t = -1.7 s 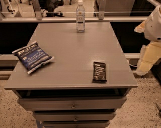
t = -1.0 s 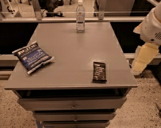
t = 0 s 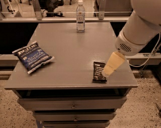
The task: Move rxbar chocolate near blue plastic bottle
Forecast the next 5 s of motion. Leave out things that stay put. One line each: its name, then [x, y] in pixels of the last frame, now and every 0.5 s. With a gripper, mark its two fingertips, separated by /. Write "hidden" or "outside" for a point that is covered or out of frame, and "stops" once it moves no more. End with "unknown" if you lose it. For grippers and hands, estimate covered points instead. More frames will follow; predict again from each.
black chocolate RXBAR: [100, 72] [100, 72] [100, 72] [100, 72] [100, 72] [100, 72] [100, 72] [96, 74] [98, 76] [103, 71] [104, 60]
robot gripper: [105, 75]/[121, 46] [97, 75]/[120, 50] [92, 77]/[119, 55] [87, 79]/[120, 61] [83, 80]/[121, 66] [81, 80]/[117, 69] [82, 78]/[112, 70] [86, 76]/[105, 71] [92, 75]/[104, 71] [97, 70]/[108, 66] [99, 58]/[108, 54]

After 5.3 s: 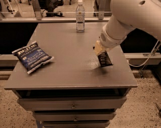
black chocolate RXBAR: [103, 56] [102, 54] [98, 46] [94, 35] [94, 31] [93, 30] [92, 29] [89, 30] [88, 31] [88, 32] [87, 33]
robot gripper: [97, 54]/[107, 50] [96, 52]/[106, 49] [93, 44]/[102, 41] [89, 33]/[97, 30] [89, 29]/[97, 26] [89, 27]/[96, 25] [87, 27]/[95, 24] [85, 29]/[93, 26] [85, 30]/[92, 27] [83, 30]/[92, 27] [81, 30]/[95, 26]

